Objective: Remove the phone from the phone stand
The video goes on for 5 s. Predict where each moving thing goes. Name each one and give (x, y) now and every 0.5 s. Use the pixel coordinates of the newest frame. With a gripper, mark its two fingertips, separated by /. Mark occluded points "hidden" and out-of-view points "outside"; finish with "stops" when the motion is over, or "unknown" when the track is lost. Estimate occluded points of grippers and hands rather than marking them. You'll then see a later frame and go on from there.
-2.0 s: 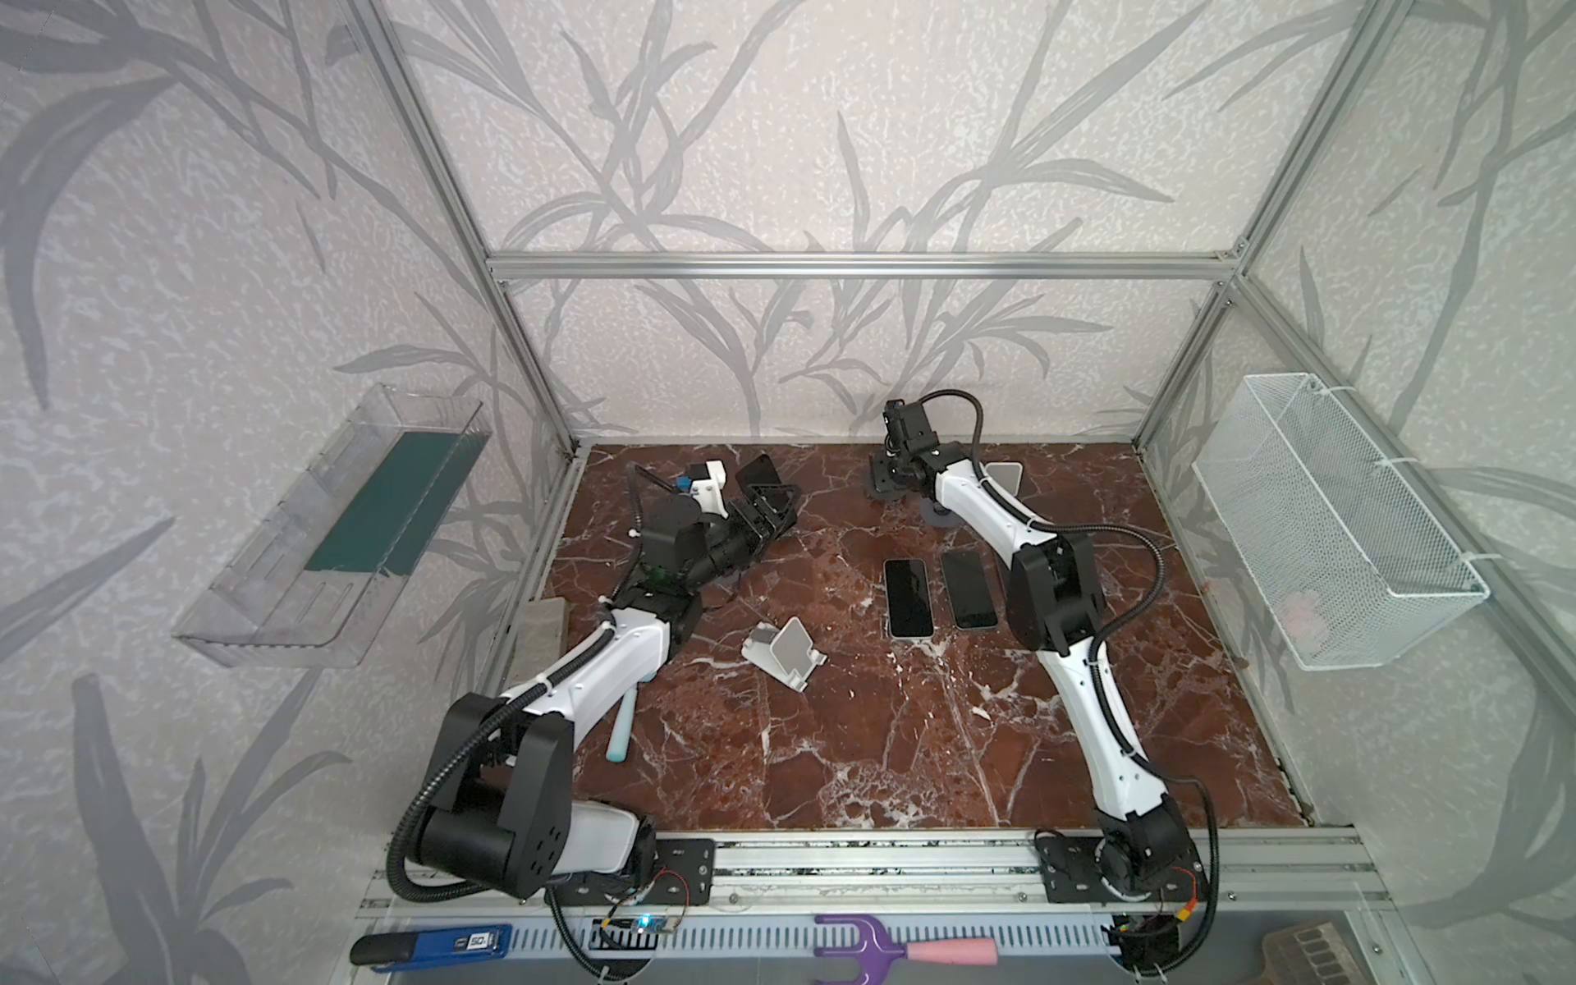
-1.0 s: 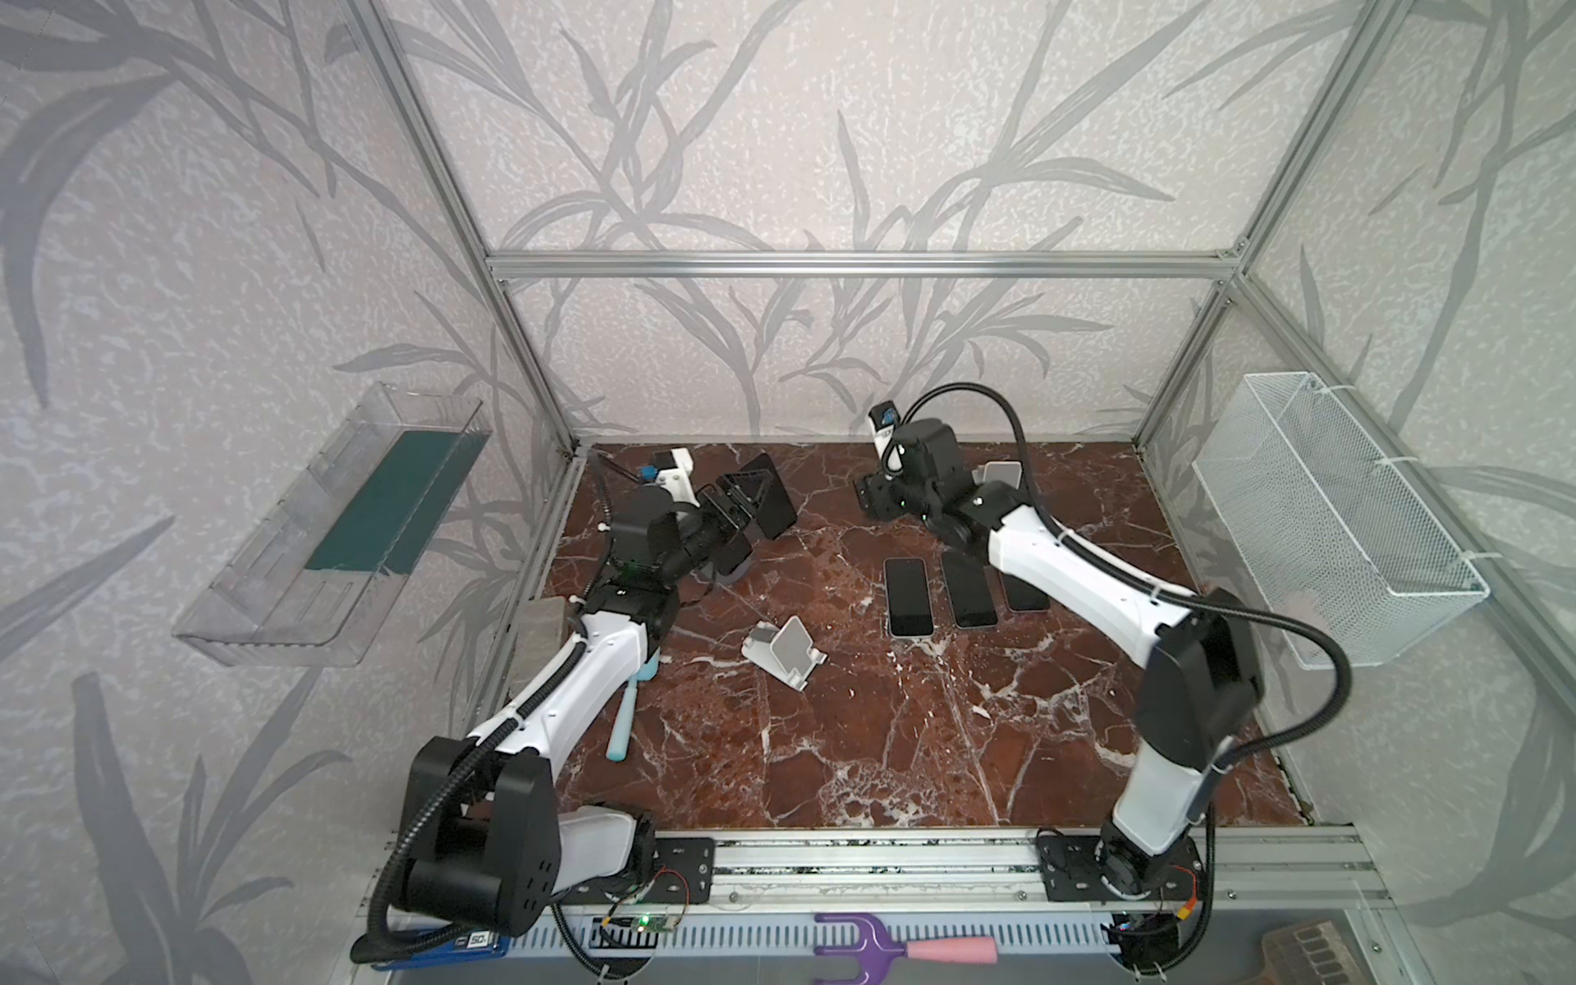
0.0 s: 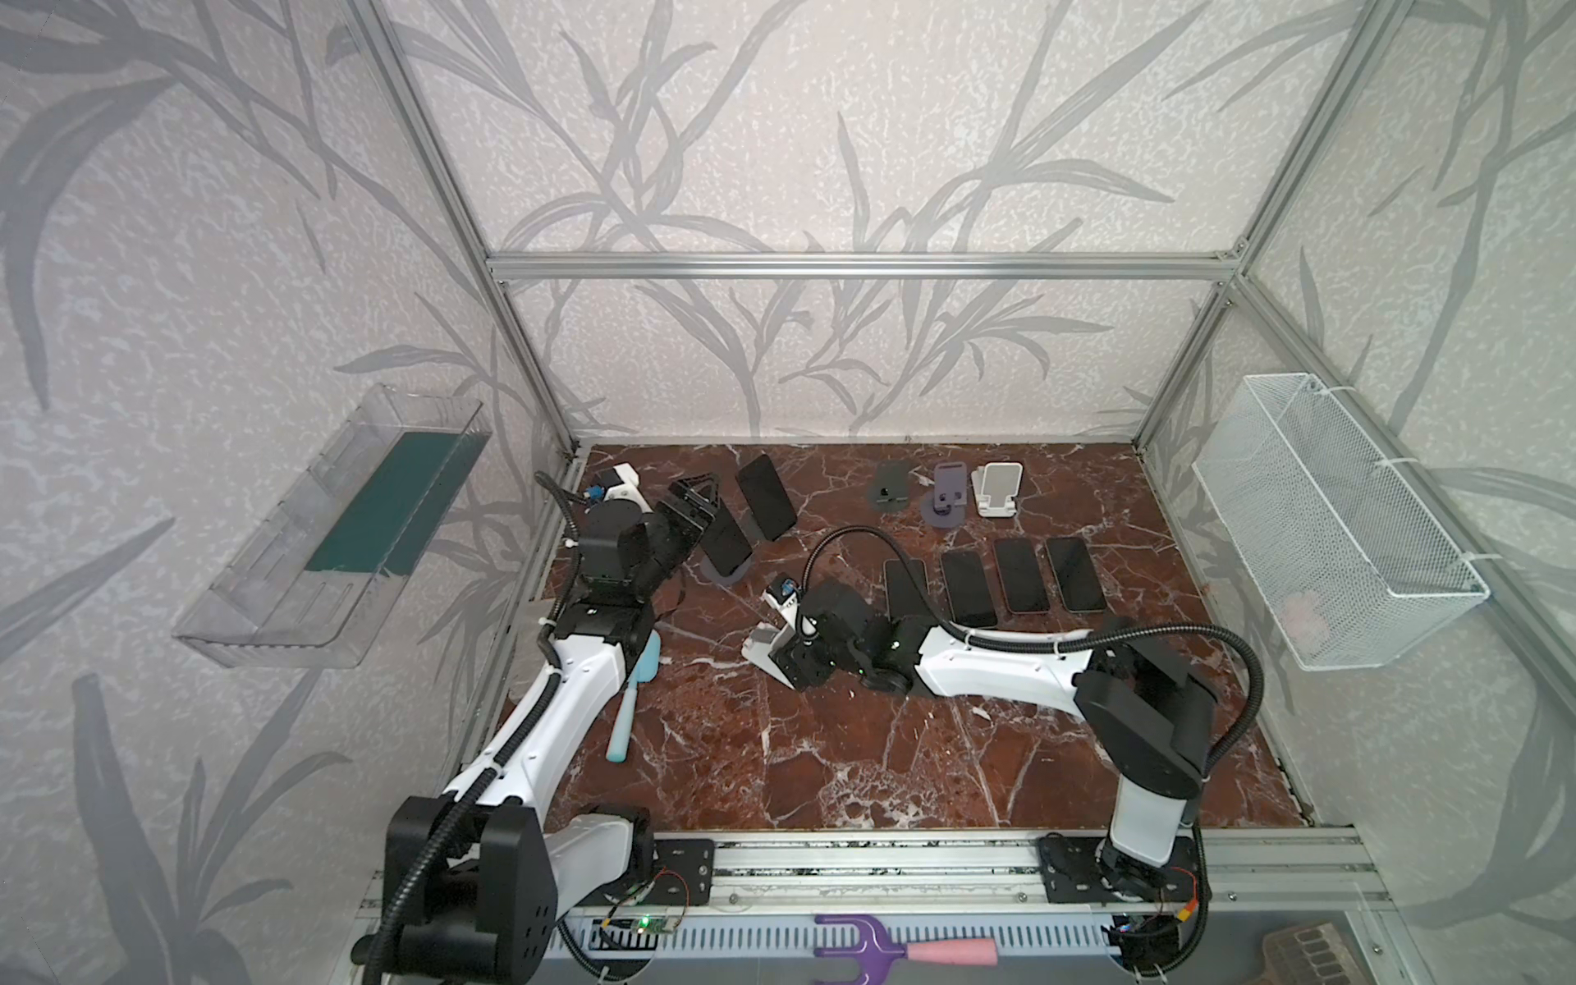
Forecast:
white phone stand: (783, 653) (783, 653) (790, 639) (808, 575) (827, 500) (838, 497) stops
left gripper: (707, 478)/(719, 500) (714, 480)/(726, 500) (717, 480)/(729, 500) (717, 480)/(729, 500) (716, 480)/(729, 500) (713, 479)/(726, 499) (707, 473)/(722, 493) (697, 475)/(712, 498) (691, 475)/(708, 499) (679, 475)/(694, 498) (671, 472)/(684, 492)
right gripper: (778, 655)/(793, 677) (781, 657)/(795, 677) (790, 647)/(802, 664) (802, 587)/(814, 601) (811, 509)/(826, 519) (818, 503)/(835, 515) (821, 507)/(843, 522) (834, 538)/(854, 559) (827, 597)/(847, 621) (776, 601)/(796, 623) (733, 565)/(762, 582)

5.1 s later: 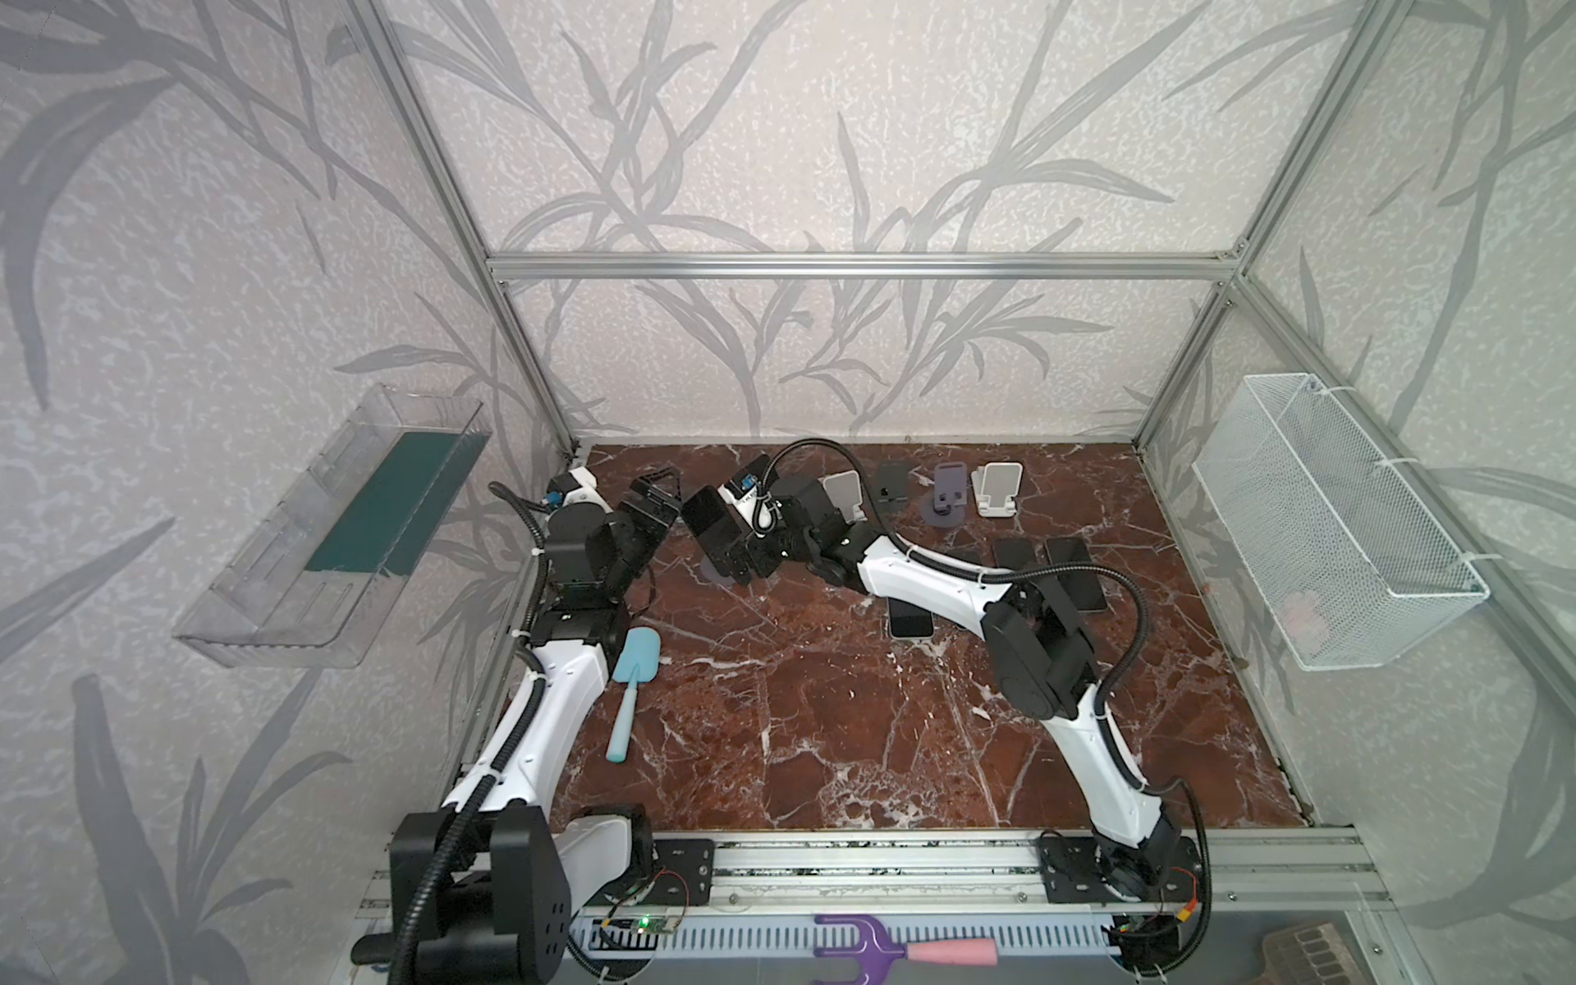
black phone: (719, 529) (719, 529) (719, 529) (719, 529) (719, 529) (720, 529) (726, 528) (742, 523) (830, 550) (950, 588) (977, 688)
left gripper: (670, 470)/(682, 490) (670, 470)/(682, 490) (670, 470)/(682, 490) (670, 470)/(682, 490) (670, 469)/(682, 489) (671, 467)/(683, 487) (673, 465)/(685, 485) (674, 463)/(685, 483) (709, 470)/(721, 490) (774, 485)/(788, 505) (783, 488)/(796, 507)
right gripper: (724, 554)/(756, 569) (708, 547)/(745, 546) (705, 549)/(744, 536) (704, 548)/(743, 531) (704, 547)/(741, 529) (705, 547)/(742, 529) (711, 545)/(748, 528) (727, 539)/(764, 521) (815, 569)/(852, 555) (935, 610)/(972, 602) (954, 700)/(999, 695)

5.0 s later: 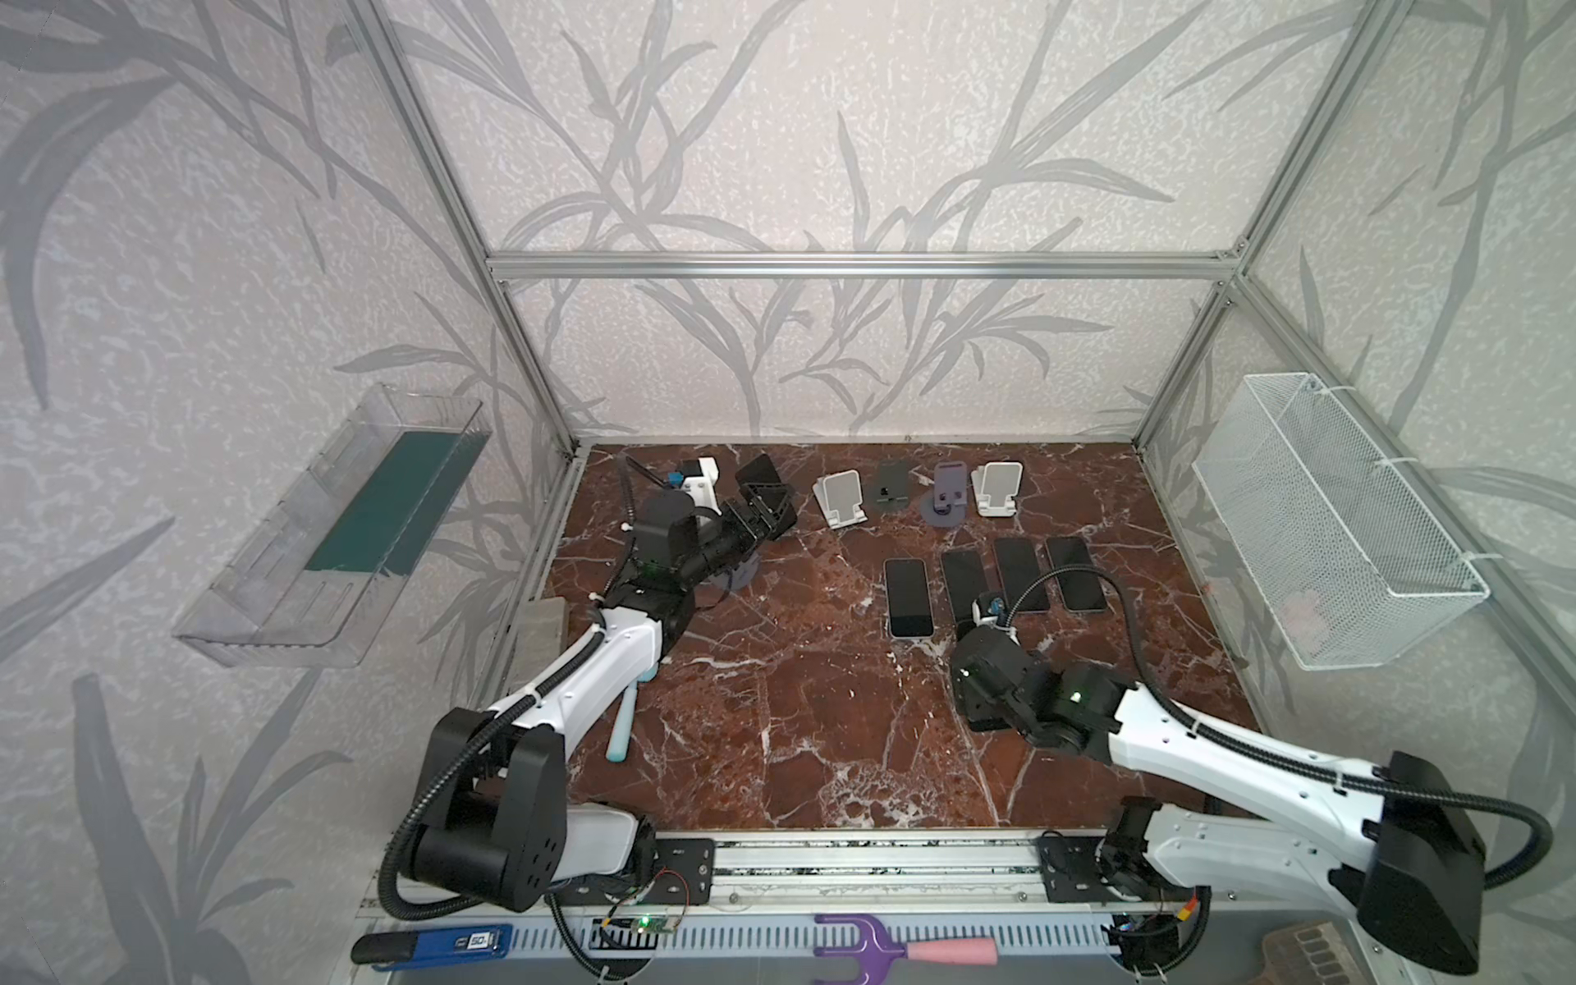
black phone: (980, 687) (931, 704) (921, 714) (921, 714) (918, 707) stops
left gripper: (783, 488)/(795, 507) (785, 488)/(798, 507) (785, 488)/(798, 507) (788, 483)/(798, 502) (788, 483)/(798, 502) (788, 488)/(800, 505) (791, 488)/(800, 505) (791, 490)/(803, 507) (751, 486)/(764, 509) (720, 484)/(732, 504) (711, 479)/(723, 499)
right gripper: (958, 699)/(1002, 694) (906, 714)/(953, 709) (894, 719)/(946, 717) (894, 719)/(946, 717) (889, 714)/(946, 712) (891, 704)/(946, 702) (889, 702)/(946, 699) (886, 702)/(948, 699) (895, 678)/(942, 675) (872, 631)/(911, 636) (842, 555)/(867, 571)

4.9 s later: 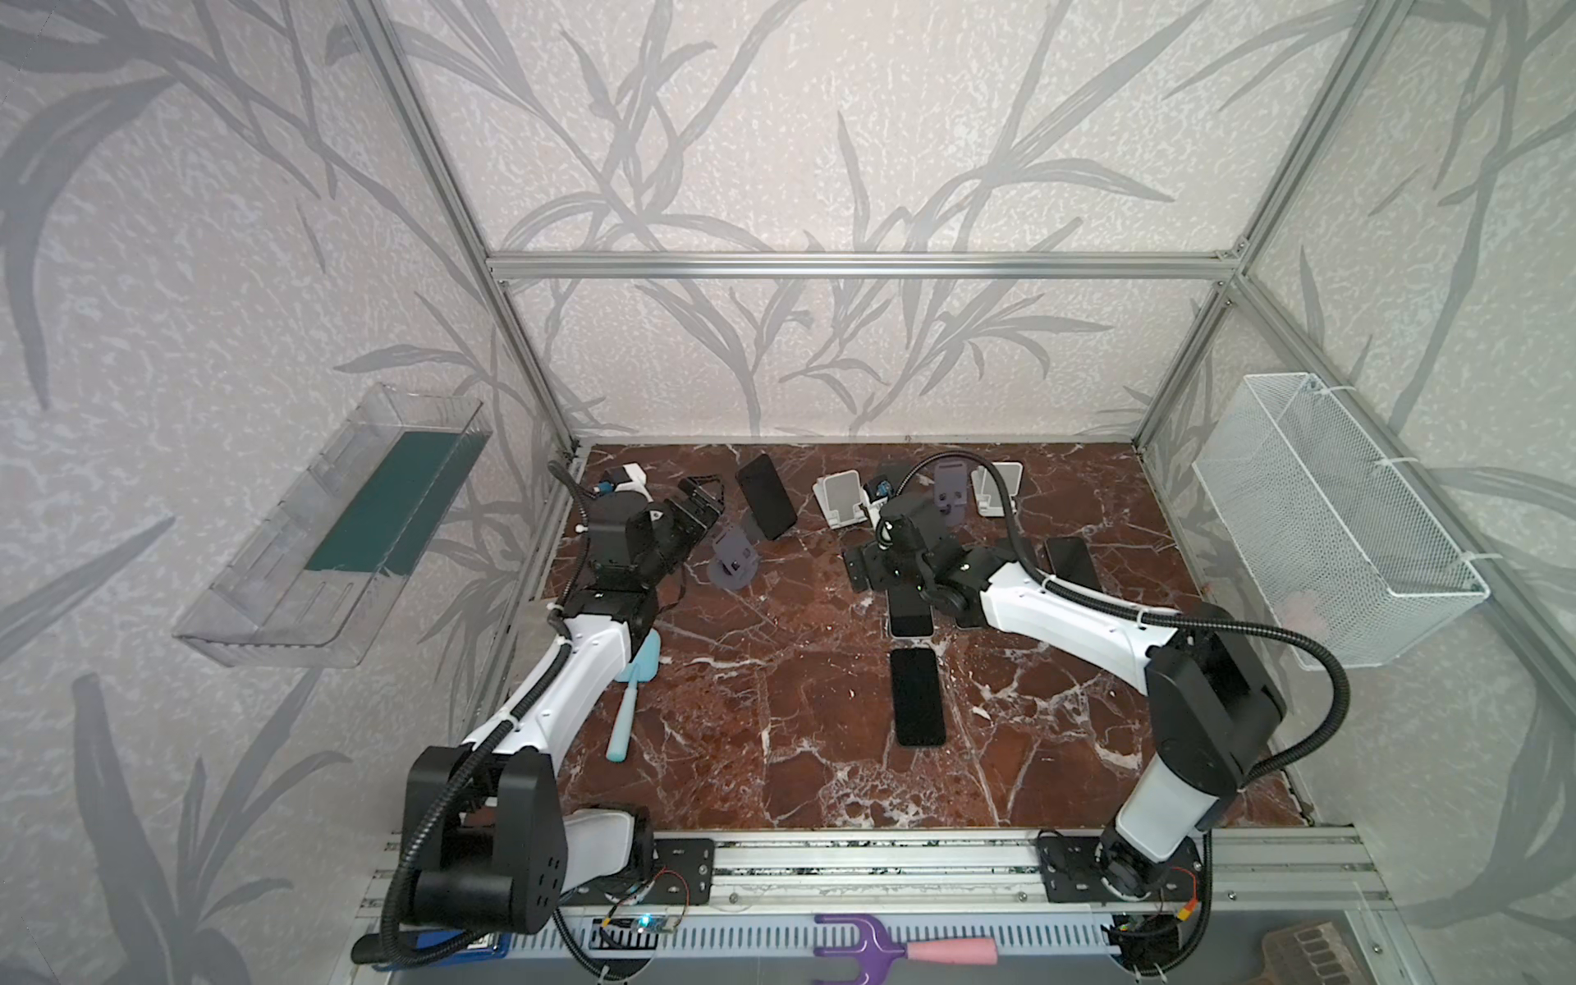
right gripper: (845, 564)/(872, 579) (830, 517)/(850, 539) (798, 524)/(818, 550) (778, 517)/(801, 541) (758, 504)/(789, 526) (748, 504)/(785, 513) (746, 509)/(787, 502) stops

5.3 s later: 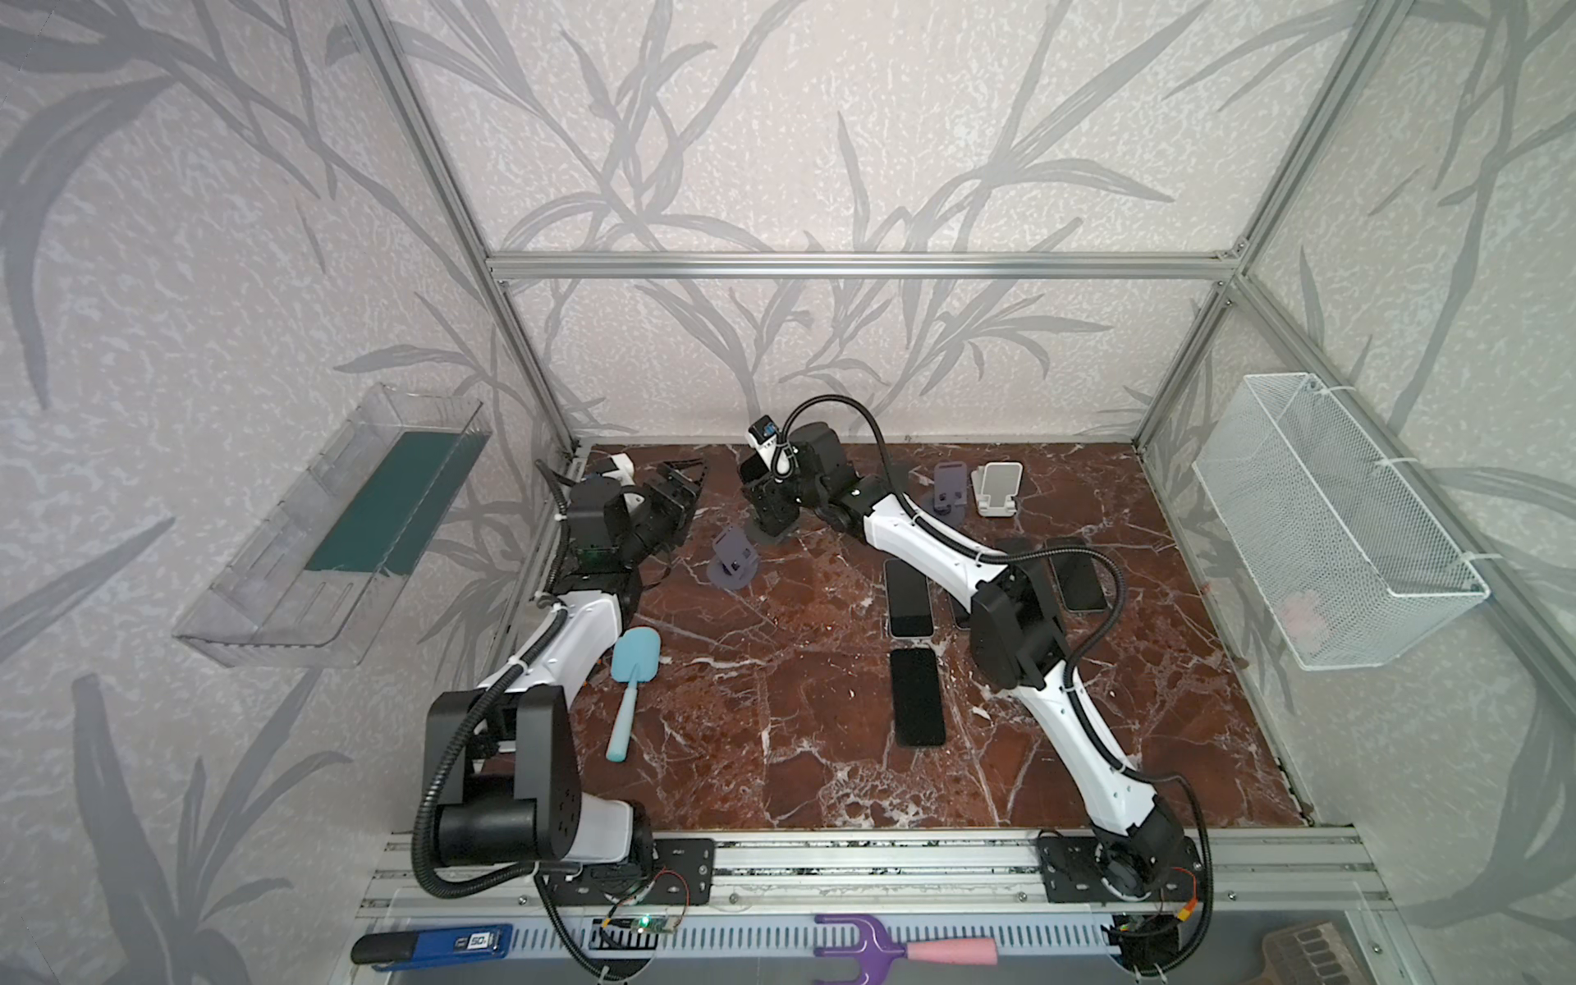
black phone: (768, 490) (777, 486) (836, 533) (961, 576) (983, 611) (1004, 646) (1013, 673) (1011, 692) (1009, 707) stops
left gripper: (697, 460)/(707, 478) (704, 459)/(712, 477) (745, 469)/(752, 489) (802, 492)/(807, 512) (816, 491)/(822, 510) (831, 490)/(838, 508) stops
right gripper: (751, 502)/(788, 490) (760, 501)/(797, 489) (821, 548)/(859, 534) (943, 590)/(983, 580) (962, 618)/(1005, 610) (981, 647)/(1027, 639) (988, 667)/(1036, 660) (985, 679)/(1033, 674) (982, 689)/(1032, 684) stops

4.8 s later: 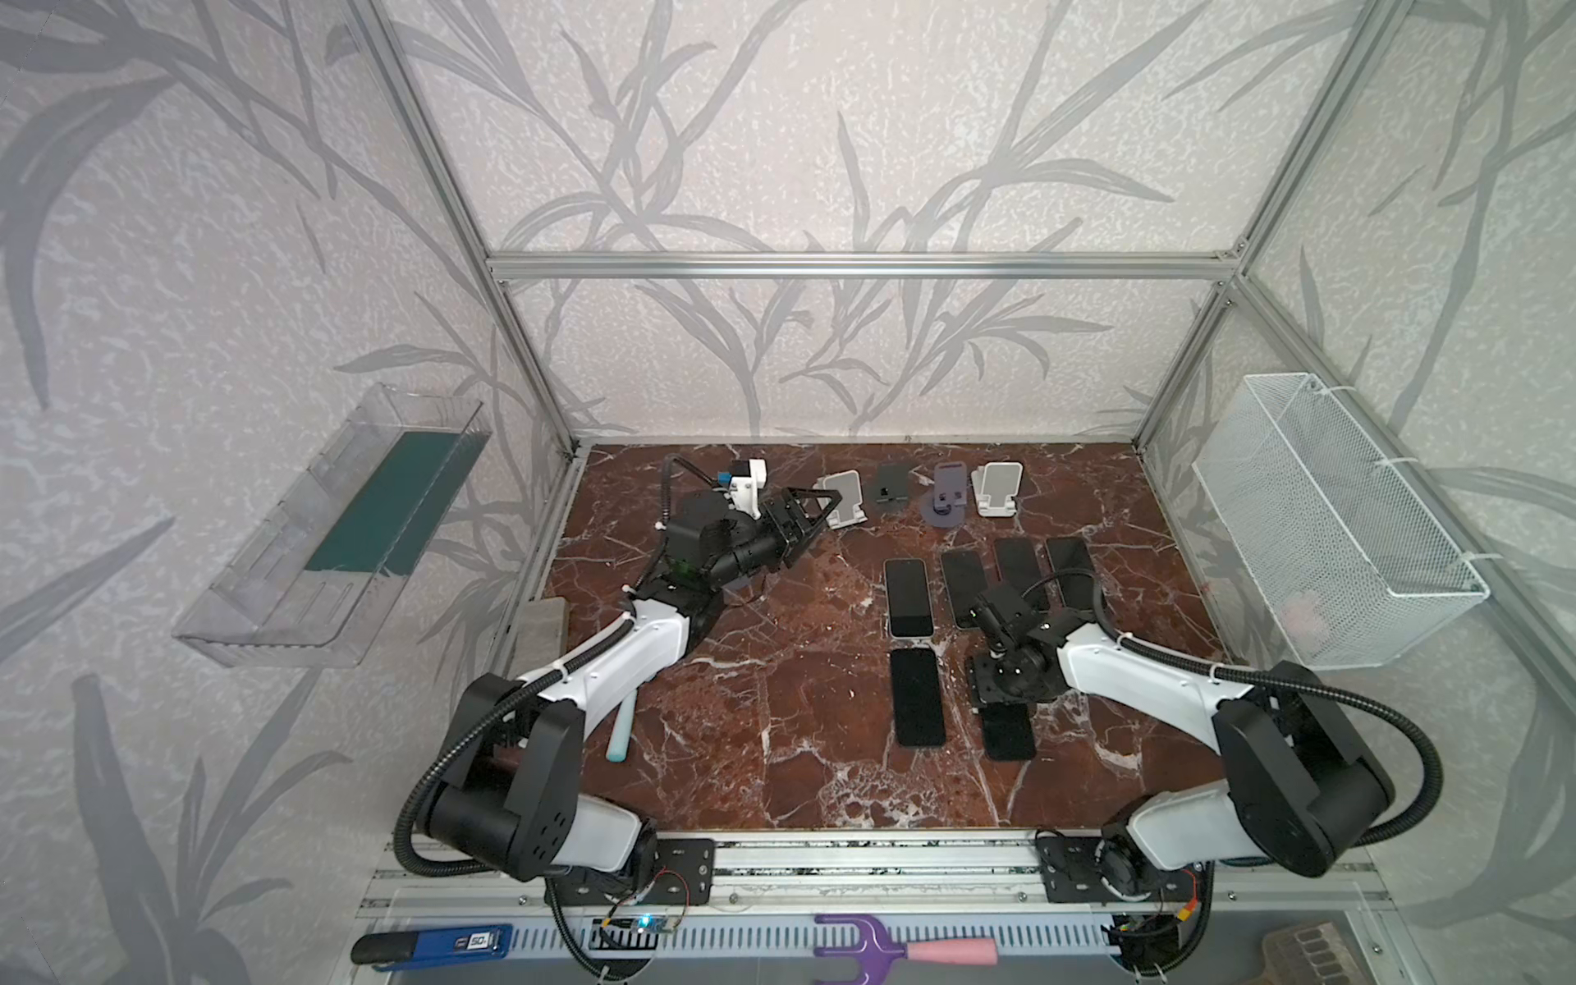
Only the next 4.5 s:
black phone: (1002, 712) (995, 704) (985, 692) stops
left gripper: (832, 490)/(837, 505) (832, 490)/(837, 505) (832, 490)/(837, 505) (832, 490)/(837, 505) (832, 490)/(837, 505) (827, 492)/(831, 509) (821, 495)/(826, 514) (788, 492)/(795, 517) (747, 488)/(758, 519) (737, 517)/(749, 541)
right gripper: (975, 689)/(1027, 685) (968, 685)/(1020, 680) (960, 675)/(1012, 670) (955, 669)/(1008, 664) (954, 665)/(1009, 661) (961, 635)/(998, 644) (969, 604)/(987, 626) (973, 601)/(986, 632) (977, 605)/(987, 643) (982, 622)/(991, 649)

